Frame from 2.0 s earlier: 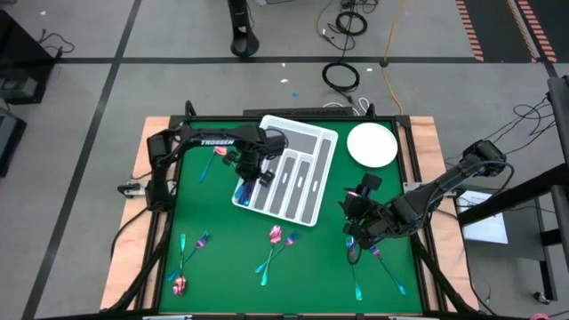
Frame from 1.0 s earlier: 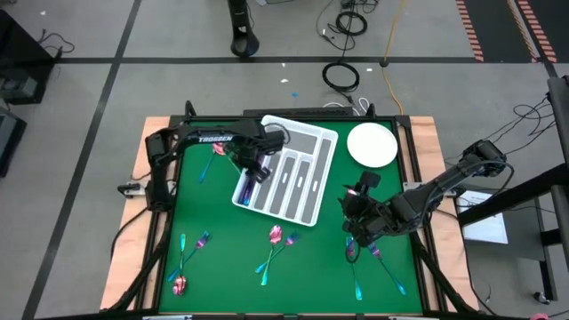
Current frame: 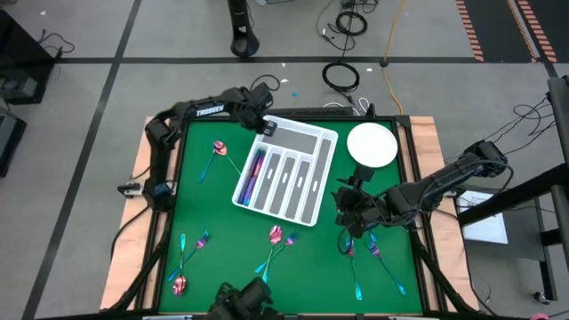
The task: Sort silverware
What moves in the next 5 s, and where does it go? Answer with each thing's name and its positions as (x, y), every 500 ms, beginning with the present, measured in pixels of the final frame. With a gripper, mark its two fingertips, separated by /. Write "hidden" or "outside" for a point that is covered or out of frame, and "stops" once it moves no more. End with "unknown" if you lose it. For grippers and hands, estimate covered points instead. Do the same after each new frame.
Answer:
robot's left gripper: (255, 129)/(261, 132) (252, 128)/(258, 131) (245, 136)/(247, 136) (246, 136)/(247, 136) (253, 140)/(254, 140) (247, 136)/(248, 136) (243, 132)/(248, 132) (239, 121)/(250, 122) (242, 120)/(252, 126) (270, 180)/(275, 192) (273, 212)/(277, 226)
robot's right gripper: (332, 191)/(337, 179) (332, 190)/(336, 179) (332, 191)/(336, 180) (331, 192)/(336, 181) (331, 193)/(336, 181) (331, 196)/(335, 185) (330, 199)/(335, 187) (330, 199)/(334, 187) (330, 199)/(334, 187) (325, 201)/(330, 189) (322, 201)/(327, 190)

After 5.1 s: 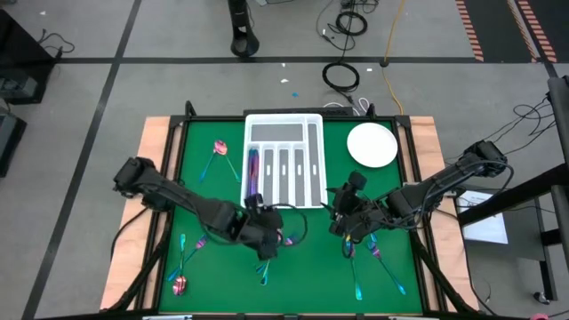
iridescent spoon: (271, 252) (271, 252) (271, 252) (271, 252) (271, 252) (270, 252) (270, 252) (270, 250) (272, 237) (272, 209) (272, 181)
robot's left gripper: (276, 217)/(279, 232) (290, 240)/(292, 255) (283, 245)/(291, 257) (266, 241)/(276, 249) (265, 243)/(275, 251) (264, 245)/(274, 253) (268, 248)/(271, 250) (271, 246)/(271, 246) (277, 234)/(277, 234) (284, 209)/(284, 210) (271, 178)/(271, 178)
robot's right gripper: (321, 201)/(326, 190) (316, 204)/(320, 192) (331, 224)/(332, 211) (339, 222)/(340, 210) stops

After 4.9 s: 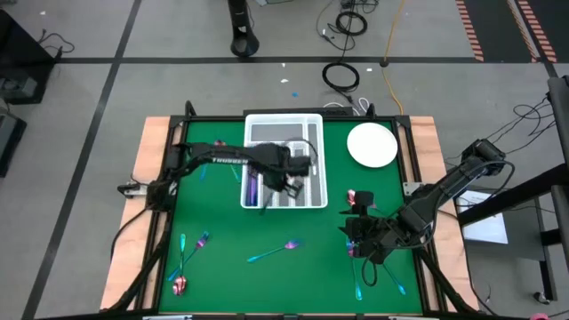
iridescent spoon: (273, 187) (269, 166) (269, 168) stops
robot's left gripper: (276, 186)/(277, 186) (271, 162)/(271, 162) (269, 165)/(269, 165) (268, 164)/(268, 164) (266, 167)/(267, 167) (265, 167)/(269, 167) (263, 150)/(269, 151) (221, 139)/(227, 141) (228, 161)/(233, 164) (236, 189)/(239, 194) (269, 191)/(271, 196)
robot's right gripper: (339, 226)/(340, 213) (339, 226)/(340, 213) (340, 229)/(341, 216) (339, 229)/(340, 216) (339, 229)/(340, 216) (338, 230)/(339, 217) (338, 230)/(339, 217) (338, 230)/(339, 217) (345, 231)/(345, 218) (353, 238)/(356, 225) (356, 239)/(357, 226)

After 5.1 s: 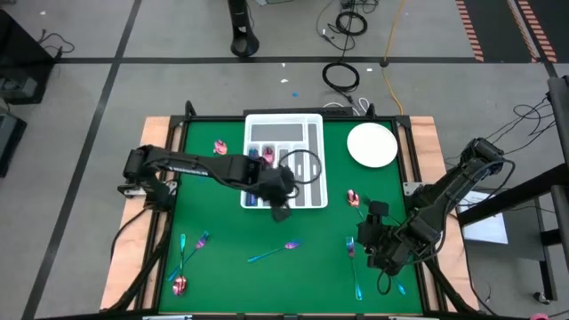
iridescent spoon: (362, 214) (362, 214) (361, 214) (359, 215) (357, 216) (355, 217) (350, 213) (334, 199) (321, 186) (315, 183) (309, 184)
robot's left gripper: (285, 193)/(287, 199) (303, 202)/(304, 208) (282, 192)/(284, 198) (297, 208)/(296, 215) (296, 209)/(296, 216) (296, 209)/(296, 216) (296, 208)/(296, 215) (296, 195)/(297, 202) (305, 187)/(307, 192) (307, 181)/(310, 186) (306, 179)/(309, 184)
robot's right gripper: (356, 238)/(357, 226) (367, 220)/(373, 210) (361, 212)/(368, 204) (357, 217)/(365, 209) (359, 218)/(363, 214) (361, 216)/(361, 216) (356, 212)/(356, 212) (331, 198)/(331, 198) (322, 178)/(322, 178) (312, 185)/(312, 185) (308, 185)/(308, 185)

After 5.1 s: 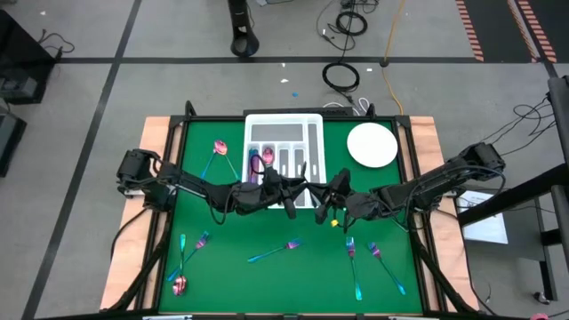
iridescent spoon: (308, 184) (305, 185) (304, 187) (303, 188) (296, 179) (283, 165) (277, 168) (271, 170) stops
robot's left gripper: (306, 179)/(309, 183) (306, 178)/(309, 183) (308, 182)/(308, 182) (307, 182)/(308, 183) (306, 181)/(306, 181) (280, 156)/(280, 156) (271, 167)/(271, 167) (271, 169)/(272, 169) (272, 168)/(272, 168) stops
robot's right gripper: (308, 185)/(308, 185) (305, 187)/(305, 187) (304, 188)/(304, 188) (304, 190)/(307, 186) (326, 200)/(329, 192) (339, 207)/(341, 200) (340, 203)/(341, 194) stops

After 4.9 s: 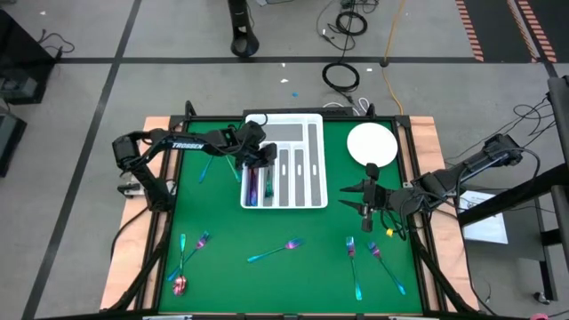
iridescent spoon: (228, 160) (228, 160) (228, 160) (228, 160) (228, 160) (228, 160) (228, 160) (228, 161) (229, 160) (243, 161) (257, 161)
robot's left gripper: (269, 166)/(274, 164) (268, 156)/(274, 156) (232, 155)/(239, 155) (224, 159)/(231, 159) (225, 160)/(232, 159) (225, 162)/(232, 160) (224, 164)/(231, 162) (227, 164)/(230, 163) (229, 162)/(230, 162) (237, 150)/(238, 150) (264, 153)/(264, 153)

